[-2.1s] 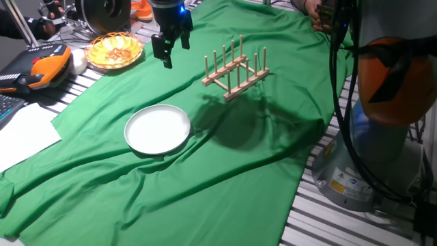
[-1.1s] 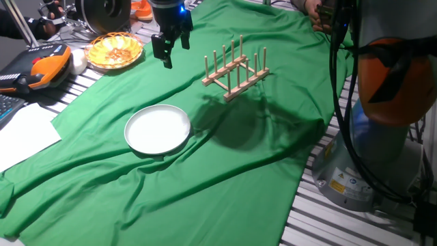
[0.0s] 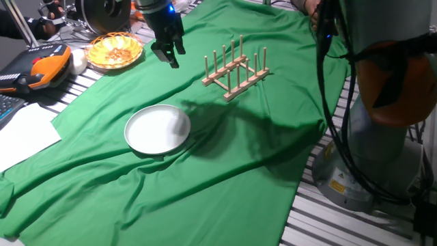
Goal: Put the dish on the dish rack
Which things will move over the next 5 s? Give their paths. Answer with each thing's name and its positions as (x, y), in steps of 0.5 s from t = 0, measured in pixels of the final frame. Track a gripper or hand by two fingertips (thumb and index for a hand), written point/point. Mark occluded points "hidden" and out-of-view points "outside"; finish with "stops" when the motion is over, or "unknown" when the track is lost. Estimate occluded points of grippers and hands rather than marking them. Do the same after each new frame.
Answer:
human hand on the left: (53, 16)/(61, 9) (53, 16)/(61, 9) (53, 16)/(61, 9) (51, 15)/(60, 8) (40, 7)/(49, 2) (27, 2)/(34, 0) (20, 1)/(28, 0) (26, 3)/(34, 0) (31, 5)/(40, 0) (34, 10)/(45, 3) (36, 12)/(48, 5)
gripper: (170, 66)/(185, 49) (176, 65)/(181, 54) (179, 62)/(180, 59) (179, 60)/(179, 60) (179, 60)/(179, 60) (179, 60)/(179, 60) (178, 61)/(178, 61) (174, 69)/(177, 65) (167, 86)/(175, 76) (166, 96)/(175, 86) (165, 107)/(177, 94)

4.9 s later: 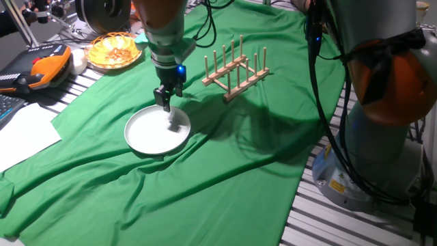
white round dish: (157, 129) (157, 129) (157, 129) (159, 130) (159, 129) (158, 120) (158, 103) (163, 91) (163, 92) (158, 88) (159, 85)
human hand on the left: (36, 12)/(48, 5) (38, 11)/(50, 5) (38, 12)/(50, 5) (37, 11)/(50, 5) (35, 9)/(46, 3) (30, 3)/(38, 0) (25, 0)/(33, 0) outside outside outside (27, 2)/(35, 0)
gripper: (167, 109)/(178, 96) (170, 111)/(178, 102) (171, 112)/(178, 105) (173, 112)/(175, 109) (171, 107)/(172, 106) (171, 94)/(172, 93) (174, 76)/(175, 75) (178, 64)/(178, 63) stops

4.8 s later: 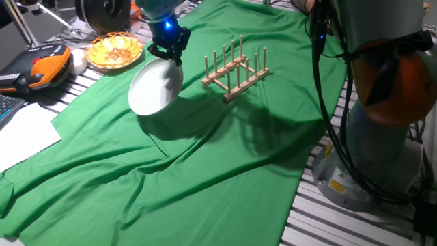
white round dish: (156, 87) (163, 83) (173, 68) (181, 56) (181, 53) (178, 52) (177, 51) (186, 43) (196, 34) (201, 27) (205, 23)
gripper: (177, 63)/(178, 63) (182, 59)/(183, 58) (191, 43)/(192, 42) (198, 29)/(199, 28) (197, 27)/(198, 26) (197, 27)/(198, 26) (197, 27)/(198, 26) (204, 18)/(205, 18) (213, 4)/(214, 3) outside outside

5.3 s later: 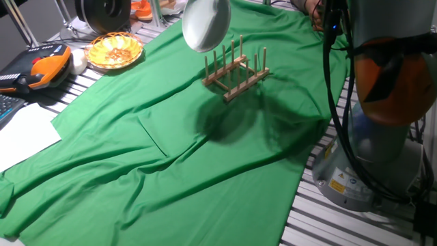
white round dish: (207, 20) (208, 20) (210, 20) (212, 21) (212, 21) (212, 21) (213, 23) (213, 26) stops

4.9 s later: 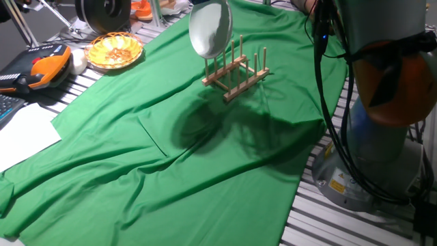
white round dish: (210, 28) (216, 24) (221, 22) (222, 25) (223, 27) (223, 30) (223, 33) (221, 36) stops
human hand on the left: (22, 1)/(30, 0) outside outside outside (29, 1)/(38, 0) (32, 3)/(39, 0) stops
gripper: outside outside outside outside outside (235, 1)/outside (234, 2)/(235, 1) (234, 7)/(234, 6) (233, 9)/(234, 8) stops

